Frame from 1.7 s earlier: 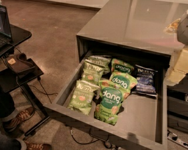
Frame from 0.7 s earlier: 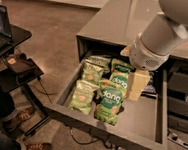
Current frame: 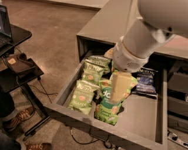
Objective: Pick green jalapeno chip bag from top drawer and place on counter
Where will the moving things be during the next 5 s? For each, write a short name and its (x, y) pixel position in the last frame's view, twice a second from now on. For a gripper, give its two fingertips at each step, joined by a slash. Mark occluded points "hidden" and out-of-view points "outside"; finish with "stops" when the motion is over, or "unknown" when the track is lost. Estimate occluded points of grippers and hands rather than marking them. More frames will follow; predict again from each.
robot gripper: (113, 103)/(104, 56) (88, 103)/(84, 58) (75, 101)/(73, 58) (66, 99)/(67, 58) (59, 96)/(64, 57) (59, 94)/(63, 55) (64, 93)/(68, 56) (73, 92)/(77, 57) (85, 91)/(86, 60) (82, 96)/(84, 64) (80, 101)/(81, 69)

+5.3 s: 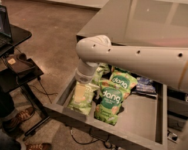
robot gripper: (77, 102)/(81, 68) (76, 104)/(81, 70) (76, 105)/(82, 75) (76, 106)/(83, 76) (77, 108)/(84, 79) (78, 111)/(85, 82) (79, 112)/(85, 84) (79, 110)/(84, 89) (79, 108)/(83, 93) (80, 105)/(83, 93) (80, 99)/(84, 87)

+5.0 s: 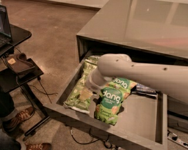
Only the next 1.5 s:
green jalapeno chip bag: (80, 95) (84, 89) (88, 86) (89, 84)
robot gripper: (80, 99)/(84, 87) (84, 93)/(90, 79) (89, 89)/(95, 74) (90, 88)/(97, 72)

